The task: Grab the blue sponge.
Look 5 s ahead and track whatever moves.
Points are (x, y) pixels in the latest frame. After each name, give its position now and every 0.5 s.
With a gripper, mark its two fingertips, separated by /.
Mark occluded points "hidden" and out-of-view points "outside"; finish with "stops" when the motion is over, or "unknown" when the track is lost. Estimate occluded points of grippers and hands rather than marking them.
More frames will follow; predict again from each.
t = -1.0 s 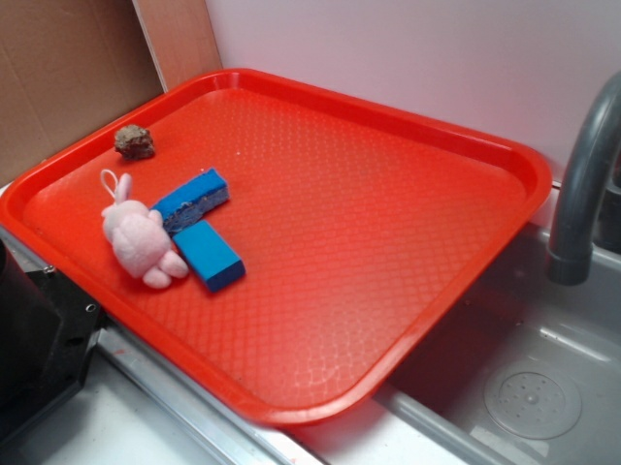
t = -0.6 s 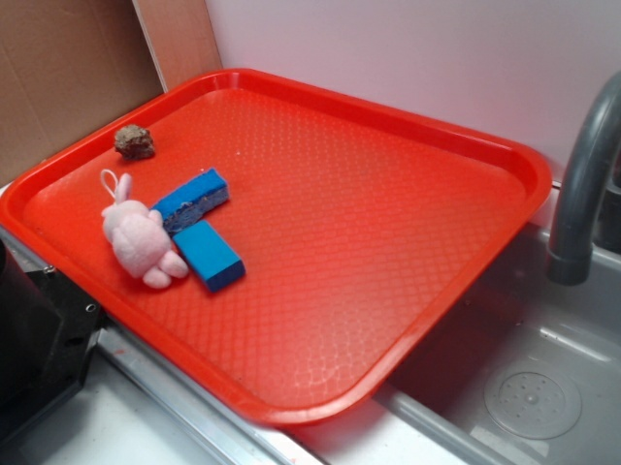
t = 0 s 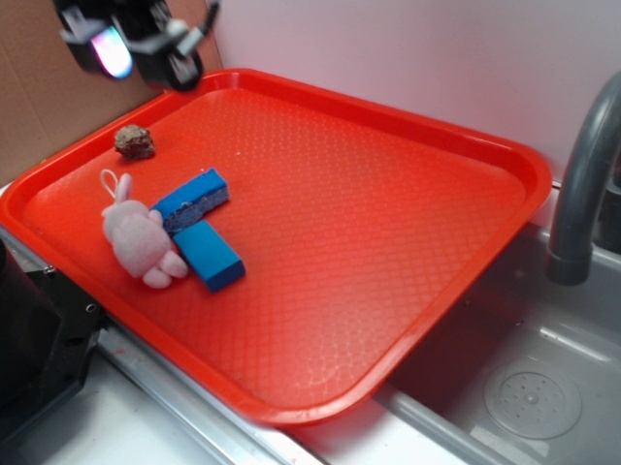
robot's right gripper: (125, 75)/(181, 83) (188, 166)/(236, 184) (176, 186)/(223, 212) (164, 131)/(219, 150) (176, 156)/(231, 175) (204, 189)/(259, 213) (205, 186)/(262, 210) (172, 175)/(229, 198) (103, 161)/(158, 176) (181, 173)/(235, 197) (180, 189)/(234, 214)

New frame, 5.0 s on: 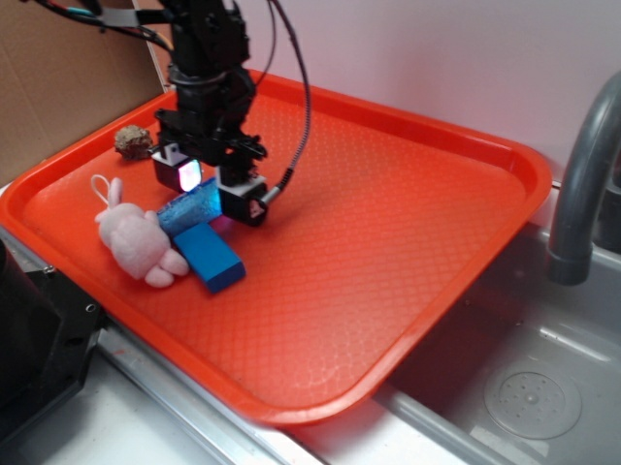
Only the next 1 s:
blue sponge: (191, 206) (176, 204) (168, 198)
robot's right gripper: (180, 189)/(234, 214) (154, 188)/(207, 210) (174, 198)/(208, 213)

